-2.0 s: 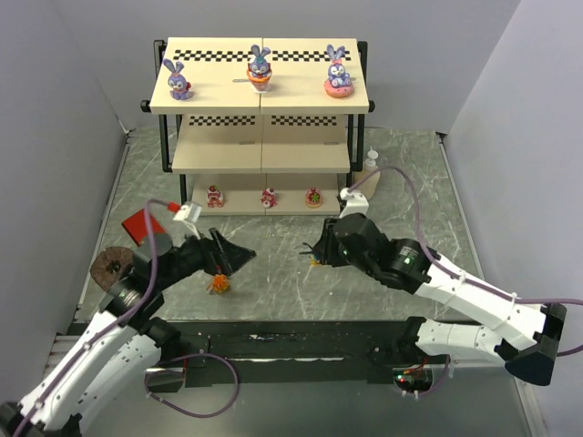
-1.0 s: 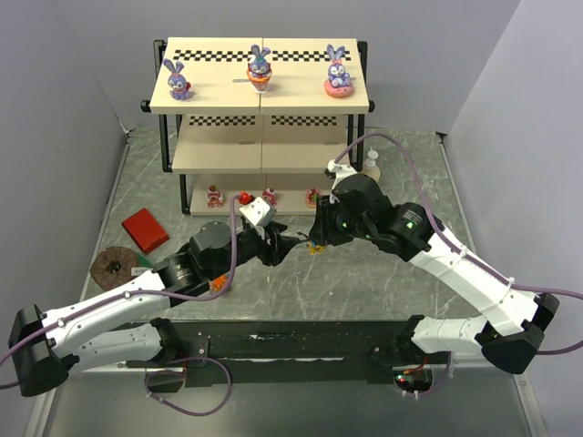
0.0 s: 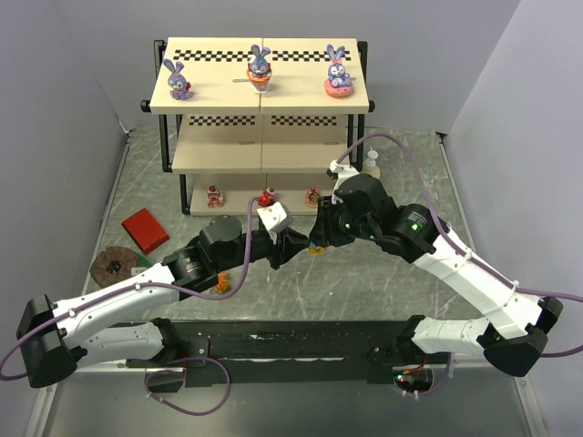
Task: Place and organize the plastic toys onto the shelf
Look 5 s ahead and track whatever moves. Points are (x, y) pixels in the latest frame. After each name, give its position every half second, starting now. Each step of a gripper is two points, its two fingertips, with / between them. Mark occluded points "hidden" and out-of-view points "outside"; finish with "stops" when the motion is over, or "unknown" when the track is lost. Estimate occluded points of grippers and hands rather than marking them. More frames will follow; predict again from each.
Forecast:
black and yellow winged toy: (316, 242) (317, 243) (316, 236) (311, 205) (302, 171) (306, 153) stops
robot's left gripper: (306, 238)/(309, 243) (306, 242)/(307, 244) (305, 234)/(305, 234) (299, 207)/(299, 207) (287, 173)/(287, 173) (293, 155)/(293, 155) (293, 149)/(293, 149) (295, 153)/(295, 153) (295, 150)/(296, 151) (295, 143)/(297, 148) (292, 139)/(297, 150)
robot's right gripper: (312, 235)/(321, 232) (313, 235)/(323, 233) (311, 225)/(335, 221) (334, 206)/(364, 205) (345, 210)/(376, 212) (351, 212)/(382, 215) stops

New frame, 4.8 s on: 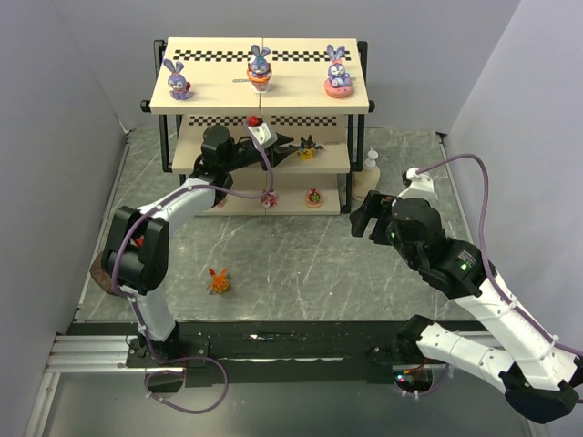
orange dragon toy: (219, 281) (219, 281) (219, 281) (219, 281) (219, 281) (219, 281) hidden hidden hidden (303, 281) (307, 281)
robot's left gripper: (294, 141)/(297, 149) (287, 141)/(294, 155) (259, 138)/(280, 164) (196, 167)/(226, 165) (159, 183)/(191, 180) (163, 190)/(196, 187) (167, 191)/(200, 190) (203, 209)/(230, 207) (226, 217)/(248, 216) (233, 217)/(254, 216) (245, 225)/(264, 228)
robot's right gripper: (352, 214)/(383, 219) (350, 216)/(381, 220) (341, 220)/(371, 222) (272, 251)/(296, 239) (208, 281)/(228, 260) (207, 287)/(225, 269) (216, 281)/(225, 272) (257, 274)/(267, 265) (297, 281)/(307, 273) (295, 282)/(311, 271) (291, 276)/(314, 262)

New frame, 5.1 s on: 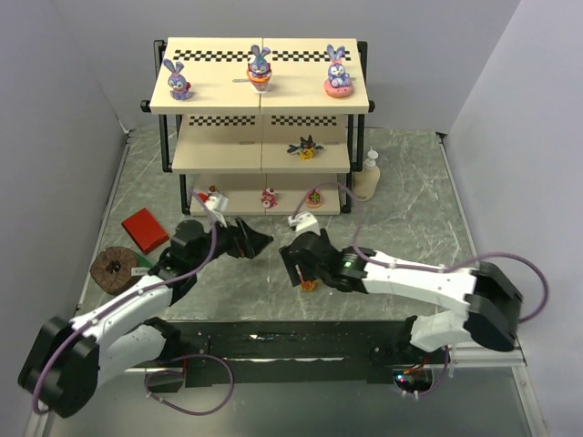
orange dragon toy: (308, 280) (309, 280) (308, 279) (308, 279) (308, 279) (305, 272) (301, 238) (249, 183) (228, 168) (212, 158) (214, 155)
robot's left gripper: (252, 232)/(272, 238) (267, 258)/(280, 264) (271, 272)/(286, 280) (279, 273)/(292, 281) (292, 277)/(300, 284) (297, 276)/(297, 276) (292, 247)/(292, 247) (241, 191)/(241, 191) (198, 151)/(198, 151) (200, 162)/(200, 162) (204, 159)/(204, 159)
robot's right gripper: (292, 270)/(316, 258) (330, 281)/(330, 281) (324, 292)/(324, 292) (321, 277)/(321, 277) (323, 277)/(327, 277) (325, 277)/(330, 278) (328, 270)/(333, 271) (335, 271)/(340, 271) stops

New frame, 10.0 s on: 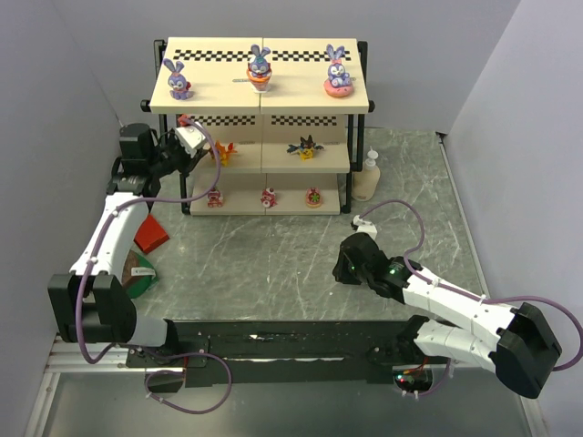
robot's left gripper: (203, 146)/(207, 151) (187, 152)/(199, 162) (152, 152)/(185, 148) (202, 182)/(205, 181) (215, 169)/(215, 169) (216, 161)/(216, 161) (219, 162)/(219, 162) (221, 162)/(221, 162) (219, 157)/(219, 157) (221, 157)/(221, 157) (183, 166)/(210, 155)
robot's right gripper: (334, 272)/(339, 272) (335, 274)/(340, 274) (335, 273)/(340, 273) (335, 273)/(340, 273) (334, 274)/(340, 275) (334, 274)/(340, 275) (335, 274)/(340, 275) (335, 274)/(340, 274) (335, 273)/(341, 274) (335, 272)/(341, 273) (330, 270)/(352, 273)

